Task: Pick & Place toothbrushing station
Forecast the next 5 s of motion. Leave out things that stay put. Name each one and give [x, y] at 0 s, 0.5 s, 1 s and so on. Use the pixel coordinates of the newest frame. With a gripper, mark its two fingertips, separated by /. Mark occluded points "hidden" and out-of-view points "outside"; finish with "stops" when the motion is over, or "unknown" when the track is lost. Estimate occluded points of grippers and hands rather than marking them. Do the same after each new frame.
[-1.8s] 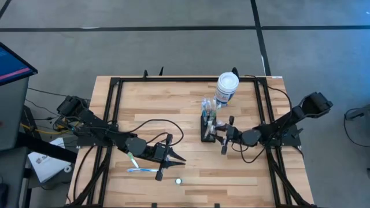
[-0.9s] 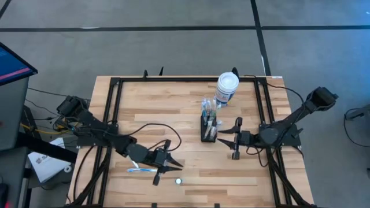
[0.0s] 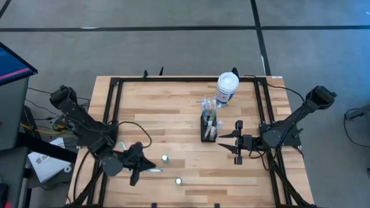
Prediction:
robot's left gripper: [157, 166]/[157, 166] [145, 163]/[145, 163] [137, 159]/[137, 159] [131, 147]/[131, 147] [130, 148]/[130, 148] [128, 150]/[128, 150] [125, 151]/[127, 152] [121, 151]/[128, 154] [122, 150]/[130, 153] [127, 150]/[134, 153] [134, 148]/[139, 149]

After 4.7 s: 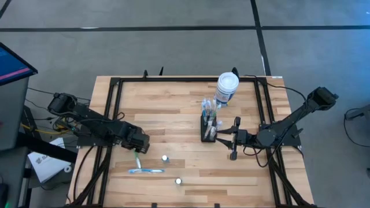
green and white toothbrush: [136, 154] [137, 154] [137, 153] [138, 151] [145, 141] [149, 133] [160, 132] [173, 137] [191, 145] [204, 146] [207, 145]
blue and white toothbrush: [146, 170] [147, 171] [141, 170] [140, 169] [146, 164] stops
robot's left gripper: [132, 148]/[138, 150] [135, 148]/[139, 149] [138, 148]/[138, 148] [139, 146]/[139, 146] [147, 135]/[147, 135] [150, 128]/[150, 128] [159, 126]/[159, 126] [172, 134]/[172, 134] [192, 142]/[192, 142] [204, 145]/[204, 145] [207, 143]/[207, 144]

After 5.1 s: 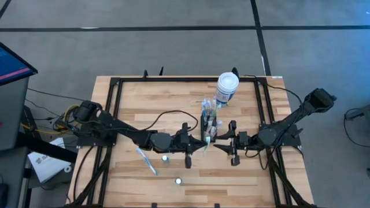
green and white toothbrush: [207, 145] [207, 146] [207, 145] [207, 145] [207, 145] [206, 145] [208, 144] [212, 143] [214, 141] [216, 136] [216, 130]
robot's left gripper: [207, 144]/[207, 144] [207, 144]/[207, 144] [207, 144]/[207, 144] [207, 144]/[207, 144] [207, 144]/[207, 144] [207, 144]/[207, 144] [207, 143]/[207, 144] [207, 144]/[207, 144] [199, 159]/[199, 159] [193, 170]/[193, 170] [190, 173]/[190, 173]
robot's right gripper: [214, 144]/[213, 139] [211, 147]/[211, 141] [210, 145]/[210, 139] [210, 145]/[209, 139] [205, 146]/[205, 141] [205, 145]/[205, 144] [205, 145]/[205, 145] [209, 143]/[209, 143] [213, 139]/[213, 138] [216, 135]/[216, 134] [216, 128]/[216, 128]

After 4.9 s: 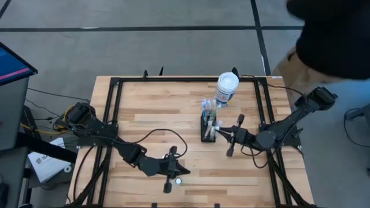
robot's left gripper: [190, 172]/[190, 172] [189, 177]/[189, 177] [189, 176]/[189, 176] [189, 176]/[189, 176] [189, 176]/[189, 176] [189, 176]/[189, 176] [189, 176]/[189, 176] [189, 176]/[189, 176] [188, 177]/[188, 178] [182, 179]/[182, 179] [161, 167]/[161, 167]
robot's right gripper: [216, 129]/[216, 129] [217, 127]/[217, 127] [219, 125]/[219, 125] [216, 128]/[216, 128] [213, 130]/[213, 130] [213, 131]/[213, 130] [213, 131]/[213, 130] [212, 133]/[214, 128] [215, 136]/[217, 128] [220, 146]/[221, 139] [216, 154]/[217, 147]

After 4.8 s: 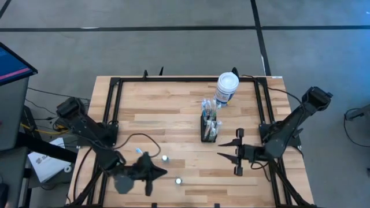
blue and white toothbrush: [147, 162] [147, 162] [147, 162] [147, 162] [147, 162] [147, 162] [147, 162] [148, 162] [149, 161] [153, 160] [156, 158]
robot's left gripper: [169, 173]/[169, 173] [157, 157]/[157, 157] [154, 156]/[154, 156] [145, 158]/[145, 158] [142, 157]/[142, 157] [139, 154]/[144, 158] [140, 156]/[147, 161] [141, 157]/[148, 162] [141, 158]/[148, 164] [146, 157]/[153, 162] [152, 156]/[158, 160]
robot's right gripper: [218, 152]/[218, 146] [215, 151]/[215, 145] [214, 151]/[215, 145] [214, 151]/[215, 145] [214, 150]/[215, 144] [214, 150]/[215, 145] [214, 150]/[215, 144] [214, 150]/[215, 144] [213, 147]/[214, 142] [212, 142]/[213, 137] [212, 142]/[213, 137]

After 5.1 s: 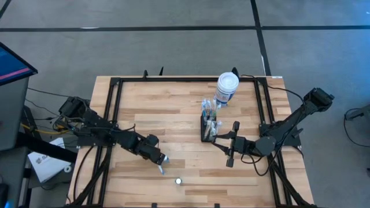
blue and white toothbrush: [156, 158] [157, 158] [158, 158] [160, 157] [161, 158] [161, 158] [161, 158] [161, 157] [161, 155] [161, 148] [161, 142]
robot's left gripper: [152, 155]/[159, 159] [149, 151]/[156, 154] [151, 147]/[158, 150] [156, 145]/[162, 147] [156, 147]/[163, 150] [156, 149]/[163, 151] [158, 149]/[161, 150] [159, 150]/[159, 150] [160, 146]/[160, 146] [160, 141]/[160, 141] [160, 137]/[160, 137]

